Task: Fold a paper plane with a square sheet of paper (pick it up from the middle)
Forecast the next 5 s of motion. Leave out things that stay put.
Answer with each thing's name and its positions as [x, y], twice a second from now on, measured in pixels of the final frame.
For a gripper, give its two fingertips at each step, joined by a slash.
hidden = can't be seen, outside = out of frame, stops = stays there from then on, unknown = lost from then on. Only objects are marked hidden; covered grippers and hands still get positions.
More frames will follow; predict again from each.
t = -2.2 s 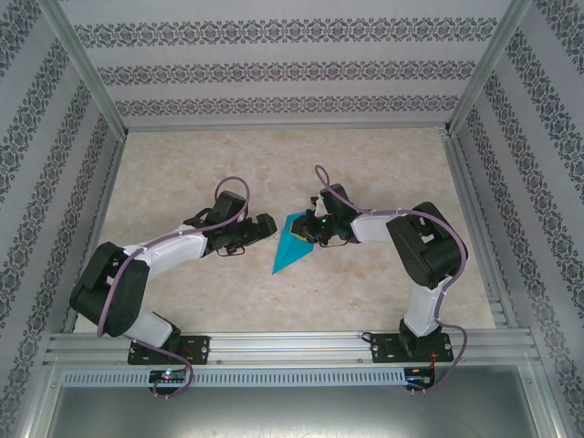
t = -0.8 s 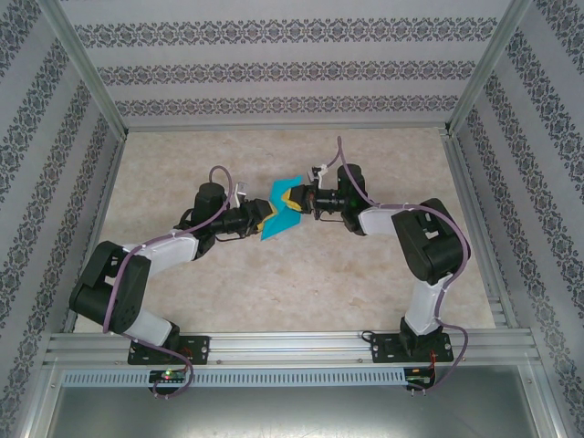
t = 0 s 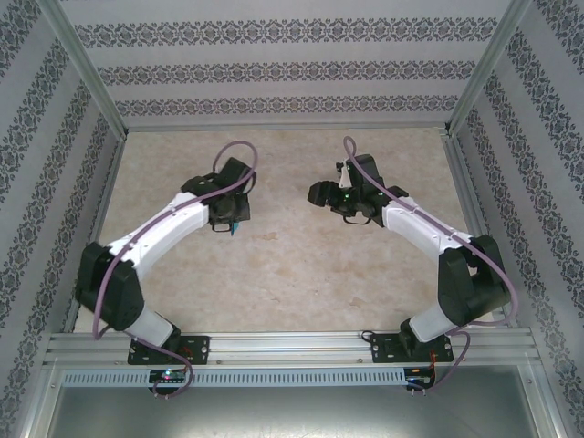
blue folded paper: [233, 211] [242, 219] [250, 225] [252, 227] [268, 230] [278, 230] [280, 230] [282, 229] stops
robot's left gripper: [234, 213]/[236, 213] [246, 226]/[262, 232] [215, 227]/[243, 217] [194, 241]/[220, 224] [199, 239]/[225, 223] [220, 239]/[243, 222] [248, 246]/[263, 233] [261, 243]/[270, 234] [267, 241]/[273, 235] [275, 235]/[278, 232] [277, 231]/[278, 230]
robot's right gripper: [310, 197]/[327, 203] [329, 209]/[348, 216] [283, 223]/[295, 224] [244, 242]/[253, 241] [270, 251]/[279, 248] [279, 237]/[290, 235] [286, 237]/[295, 237] [291, 235]/[298, 238] [292, 233]/[298, 237] [292, 232]/[298, 236] [291, 234]/[306, 231]

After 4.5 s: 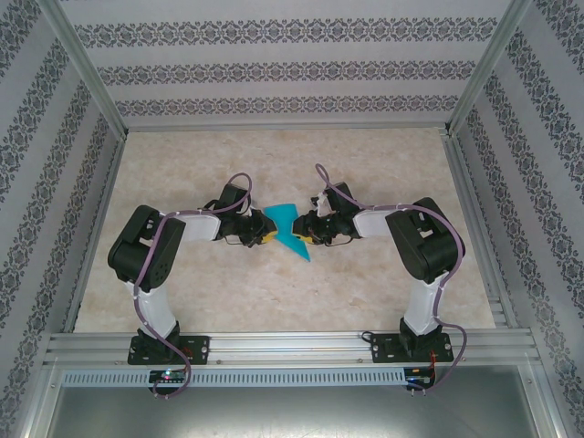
robot's left gripper: [275, 235]/[277, 232] [277, 231]/[278, 230] [277, 230]/[278, 230] [277, 229]/[278, 229] [251, 215]/[259, 205] [262, 233]/[268, 227] [274, 235]/[277, 232] stops
robot's right gripper: [292, 232]/[298, 236] [291, 234]/[306, 231] [286, 250]/[299, 238] [289, 242]/[294, 238] [288, 240]/[289, 239] [282, 241]/[282, 241] [281, 243]/[282, 243] [281, 244]/[281, 244] [279, 244]/[283, 245] stops

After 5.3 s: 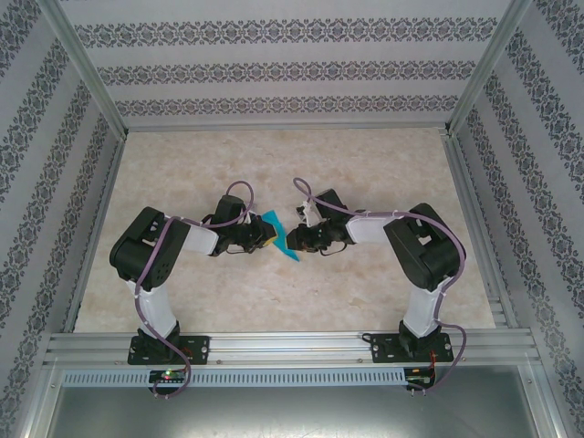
robot's right gripper: [286, 247]/[290, 248] [289, 251]/[291, 251] [288, 250]/[292, 251] [291, 251]/[293, 252] [291, 255]/[294, 256] [296, 260]/[298, 260] [297, 254]/[302, 255] [281, 247]/[282, 247] [281, 251]/[282, 251] [283, 253]/[283, 253] [296, 265]/[296, 265]

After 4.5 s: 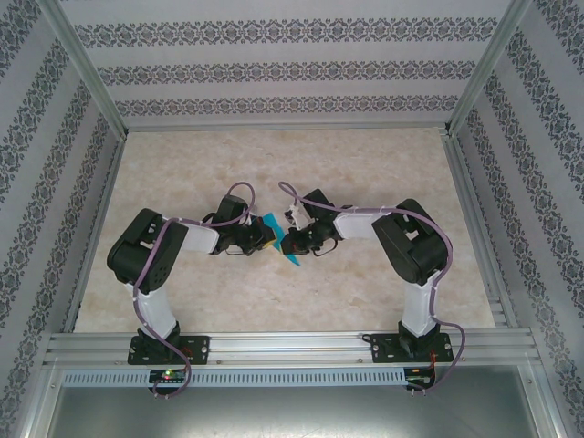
robot's left gripper: [275, 240]/[275, 239] [274, 242]/[275, 242] [275, 242]/[275, 242] [275, 242]/[275, 242] [274, 242]/[275, 242] [274, 242]/[275, 242] [271, 240]/[274, 238] [264, 230]/[270, 227] [264, 232]/[269, 229] [261, 232]/[264, 230] [243, 223]/[246, 220]
robot's right gripper: [283, 253]/[283, 253] [296, 265]/[296, 265] [302, 263]/[302, 263] [282, 258]/[282, 258] [299, 269]/[299, 269] [283, 244]/[283, 244] [282, 252]/[282, 252] stops

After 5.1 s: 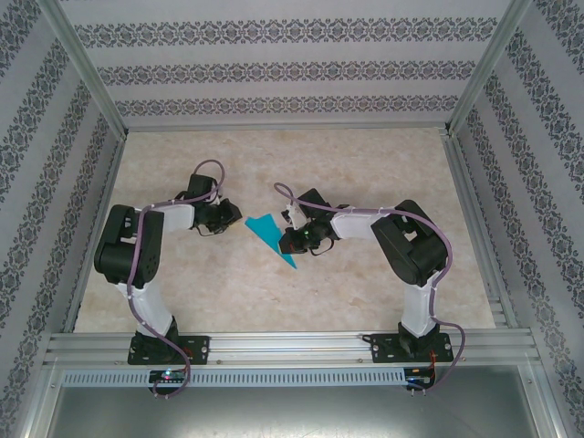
blue folded paper: [271, 235] [271, 235] [271, 235] [271, 235] [271, 235] [271, 235] [271, 235] [271, 235] [271, 236] [273, 233] [281, 220]
robot's left gripper: [237, 220]/[240, 217] [261, 219]/[262, 218] [268, 234]/[269, 234] [248, 225]/[249, 224] [229, 218]/[235, 214] [228, 231]/[252, 219] [249, 230]/[280, 222] [257, 235]/[282, 231] [258, 238]/[272, 235] [264, 239]/[266, 238] [274, 216]/[274, 216]
robot's right gripper: [282, 252]/[282, 252] [282, 253]/[282, 253] [282, 253]/[282, 253] [281, 252]/[282, 252] [279, 252]/[284, 252] [298, 214]/[318, 216] [316, 212]/[339, 218] [319, 212]/[341, 220] [317, 216]/[337, 225] [317, 218]/[337, 226] [319, 213]/[338, 221]

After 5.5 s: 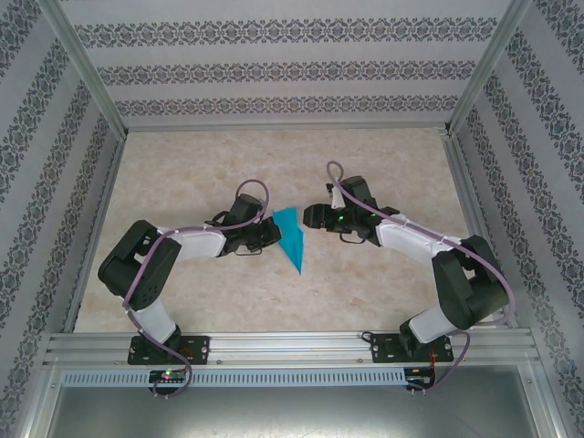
robot's left gripper: [279, 236]/[280, 235] [272, 240]/[272, 240] [271, 240]/[272, 240] [271, 240]/[271, 240] [268, 244]/[269, 244] [274, 242]/[274, 241] stops
robot's right gripper: [305, 218]/[321, 220] [281, 236]/[296, 235] [283, 239]/[295, 237] [285, 228]/[294, 227] [299, 230]/[302, 231] [297, 223]/[307, 225] [290, 243]/[301, 243] [289, 243]/[298, 243] [287, 246]/[298, 245] [282, 250]/[296, 249] [286, 253]/[295, 252]

